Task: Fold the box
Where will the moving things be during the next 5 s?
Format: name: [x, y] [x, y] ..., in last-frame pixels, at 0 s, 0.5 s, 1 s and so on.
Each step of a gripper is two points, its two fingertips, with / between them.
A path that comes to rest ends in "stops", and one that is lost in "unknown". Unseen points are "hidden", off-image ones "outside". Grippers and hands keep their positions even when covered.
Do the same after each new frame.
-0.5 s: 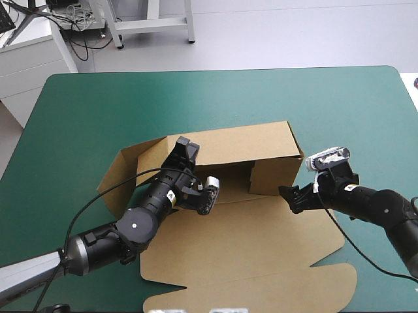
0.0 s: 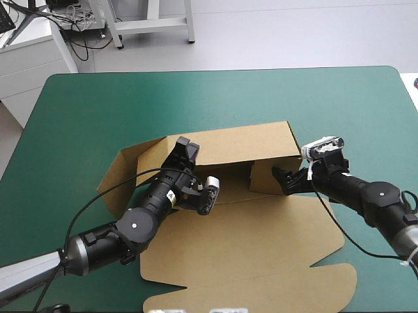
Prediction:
brown cardboard box: [236, 213] [237, 213] [237, 213] [237, 214] [243, 203] [249, 192] [249, 188] stops
left gripper: [195, 147]/[188, 172] [198, 146]/[191, 170] [201, 145]/[194, 169] [203, 144]/[197, 167] [191, 140]/[197, 175] [179, 136]/[198, 183] [149, 130]/[199, 177] [119, 138]/[134, 154] [80, 138]/[80, 143] [79, 140]/[80, 145] [79, 142]/[80, 149]
right gripper: [273, 170]/[288, 171] [276, 174]/[288, 168] [279, 178]/[288, 165] [281, 183]/[289, 161] [285, 170]/[296, 150] [288, 157]/[304, 140] [290, 153]/[308, 136] [291, 155]/[308, 138] [289, 159]/[305, 142] [295, 162]/[309, 141] [300, 166]/[314, 141]

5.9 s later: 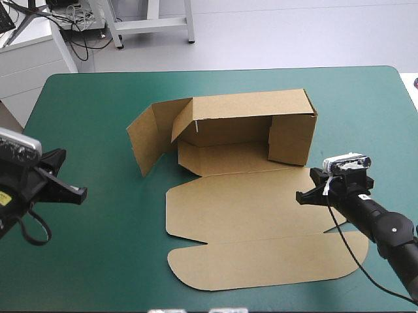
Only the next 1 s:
left gripper: [64, 151]/[86, 191] [76, 210]/[100, 249] [76, 215]/[101, 254]
right gripper: [297, 195]/[312, 170] [306, 203]/[324, 187] [320, 217]/[339, 191]

